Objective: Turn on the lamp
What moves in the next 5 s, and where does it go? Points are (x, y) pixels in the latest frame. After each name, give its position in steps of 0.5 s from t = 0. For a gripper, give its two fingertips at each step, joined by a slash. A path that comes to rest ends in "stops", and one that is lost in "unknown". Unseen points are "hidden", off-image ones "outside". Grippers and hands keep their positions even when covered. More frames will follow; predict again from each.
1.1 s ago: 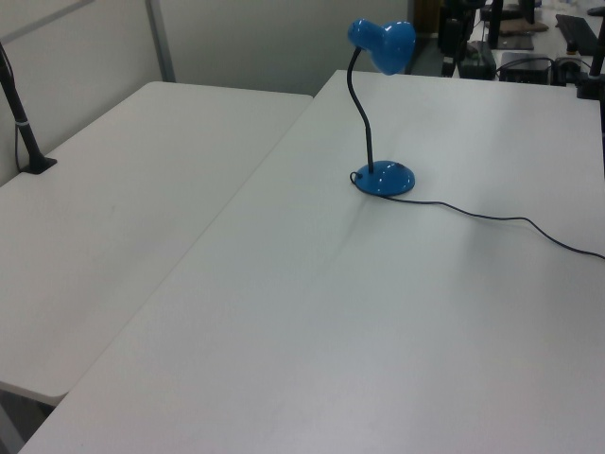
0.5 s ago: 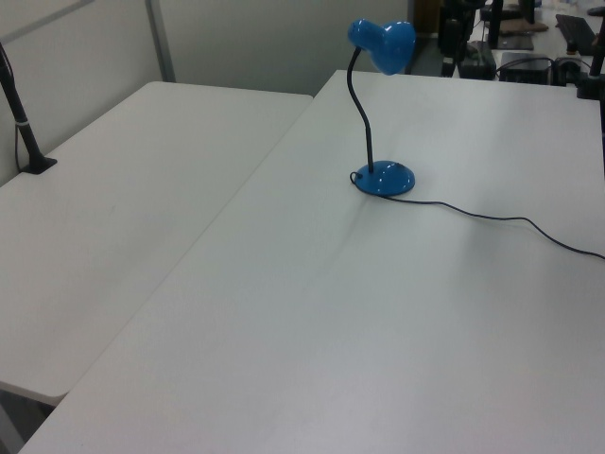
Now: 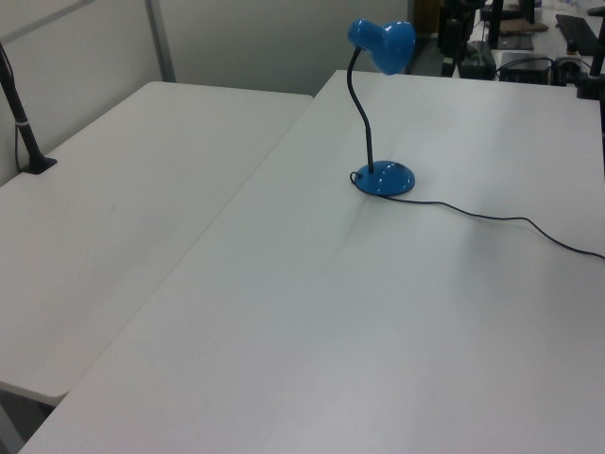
gripper: (458, 61)/(447, 75) (458, 61)/(451, 76) (467, 68)/(474, 85) (453, 115)/(455, 124) (418, 142)/(418, 142) (402, 157)/(401, 157) (401, 163)/(401, 163) (400, 163)/(400, 164) (407, 167)/(407, 167) (423, 166)/(423, 167) (473, 126)/(473, 127)

